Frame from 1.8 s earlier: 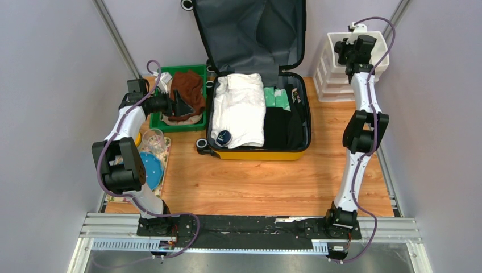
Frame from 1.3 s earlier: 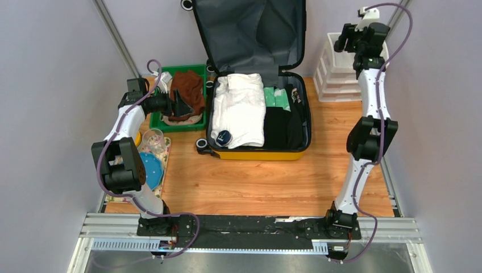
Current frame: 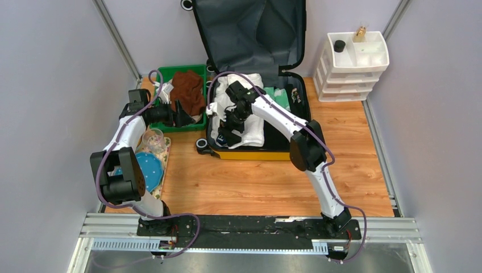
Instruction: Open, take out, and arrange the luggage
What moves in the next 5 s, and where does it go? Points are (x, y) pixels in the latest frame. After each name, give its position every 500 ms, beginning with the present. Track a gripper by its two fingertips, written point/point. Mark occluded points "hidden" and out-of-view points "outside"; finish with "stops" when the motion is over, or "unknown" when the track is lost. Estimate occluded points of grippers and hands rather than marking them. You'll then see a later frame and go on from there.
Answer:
round navy jar: (222, 139) (222, 139) (223, 139) (226, 134) (232, 113) hidden hidden (343, 59) stops
robot's left gripper: (185, 120)/(195, 121) (185, 120)/(195, 122) (185, 121)/(195, 123) (186, 121)/(195, 123) (185, 117)/(195, 119) (185, 113)/(195, 115) (186, 113)/(195, 115) (185, 114)/(195, 115) (185, 113)/(194, 114) (192, 107)/(201, 112) (196, 112)/(205, 117)
robot's right gripper: (229, 146)/(229, 132) (221, 145)/(221, 130) (223, 146)/(223, 129) (224, 144)/(225, 132) (238, 105)/(242, 93) (339, 54)/(355, 50) (342, 56)/(357, 55) (340, 52)/(357, 51) (339, 49)/(357, 49) (303, 63)/(314, 61) (253, 134)/(257, 126)

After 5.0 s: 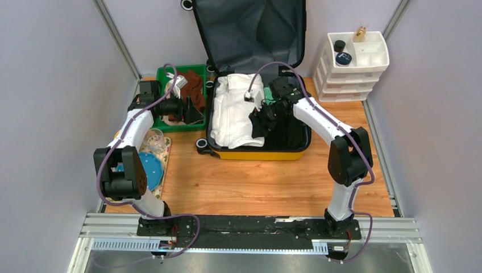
white towel: (239, 111) (239, 111) (239, 111) (239, 111) (238, 110) (238, 110) (238, 108) (238, 105) (236, 94) (237, 87) (237, 89)
robot's right gripper: (253, 136)/(257, 127) (258, 140)/(253, 122) (261, 148)/(252, 130) (249, 140)/(243, 126) (256, 149)/(246, 134) (251, 146)/(245, 136) (243, 131)/(243, 130) (248, 128)/(248, 128) (247, 82)/(247, 82) (252, 73)/(254, 70) (255, 77)/(261, 68)

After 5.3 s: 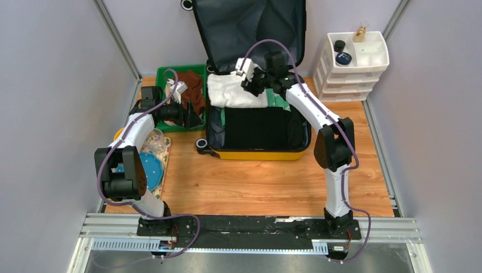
white towel: (237, 90) (237, 88) (236, 87) (237, 86) (237, 86) (234, 93) (231, 100) (231, 104) stops
robot's left gripper: (195, 118)/(205, 123) (195, 118)/(205, 123) (195, 118)/(204, 122) (194, 111)/(204, 115) (194, 109)/(204, 114) (196, 98)/(206, 102) (220, 100)/(222, 120) (228, 108)/(228, 127) (228, 99)/(228, 117) (230, 100)/(229, 118) (230, 107)/(230, 109)
robot's right gripper: (244, 90)/(247, 80) (238, 111)/(241, 96) (240, 106)/(241, 98) (245, 104)/(247, 94) (248, 97)/(248, 97) (243, 92)/(243, 91) (235, 108)/(235, 107) (235, 110)/(235, 109) (234, 113)/(234, 111) stops

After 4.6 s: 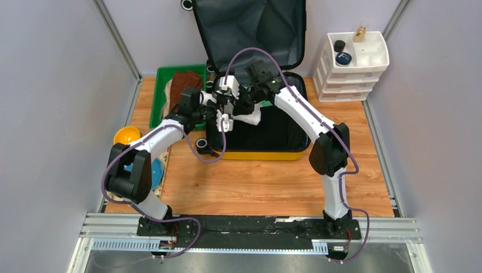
white towel: (231, 108) (232, 107) (241, 86) (220, 90) (198, 93) (179, 96) stops
robot's left gripper: (231, 98)/(230, 116) (230, 107)/(230, 109) (234, 75)/(236, 77) (202, 91)/(204, 90) (184, 87)/(185, 86) (169, 97)/(171, 96) (159, 97)/(170, 91) (171, 73)/(183, 77) (217, 114)/(223, 121) (195, 102)/(204, 104) (195, 106)/(203, 107)
robot's right gripper: (234, 114)/(234, 113) (232, 111)/(236, 99) (269, 40)/(288, 29) (273, 48)/(292, 38) (272, 50)/(292, 40) (267, 53)/(286, 42) (266, 55)/(285, 43) (266, 92)/(278, 79) (266, 125)/(269, 118) (242, 150)/(242, 137) (242, 141)/(242, 141)

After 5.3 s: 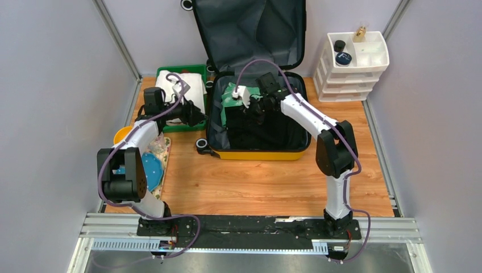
black garment: (258, 126) (258, 125) (259, 124) (260, 120) (257, 117) (256, 105) (233, 103) (204, 105) (182, 104) (176, 96) (175, 93)
robot's left gripper: (202, 111)/(208, 117) (226, 114)/(229, 130) (233, 117)/(236, 125) (239, 107)/(239, 107) (239, 102)/(239, 102) (236, 98)/(236, 98) (216, 80)/(216, 80) (179, 87)/(179, 87) (153, 99)/(153, 99) (150, 91)/(150, 91) (153, 84)/(157, 83)
robot's right gripper: (246, 124)/(246, 123) (246, 121)/(246, 121) (245, 120)/(246, 119) (257, 126)/(266, 115) (257, 137)/(269, 123) (278, 105)/(279, 104) (261, 78)/(262, 78) (225, 82)/(225, 81) (197, 93)/(197, 92) (195, 80)/(206, 70) (223, 68)/(239, 58)

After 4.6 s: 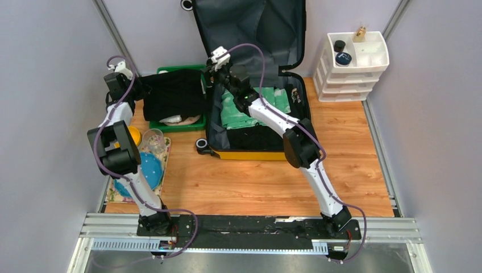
robot's left gripper: (150, 87)/(150, 87) (146, 81)/(157, 78) (143, 71)/(156, 71) (174, 92)/(184, 94) (174, 94)/(184, 96) (175, 91)/(185, 94) (176, 90)/(186, 93) (204, 92)/(211, 104) (227, 92)/(231, 108) (240, 91)/(241, 97) (242, 93)/(242, 93)
robot's right gripper: (202, 69)/(216, 60) (229, 68)/(245, 58) (261, 91)/(271, 82) (234, 120)/(238, 108) (234, 126)/(237, 116) (235, 123)/(238, 114) (236, 116)/(236, 116) (242, 99)/(242, 98) (245, 95)/(245, 95) (246, 94)/(246, 93) (250, 99)/(259, 83)

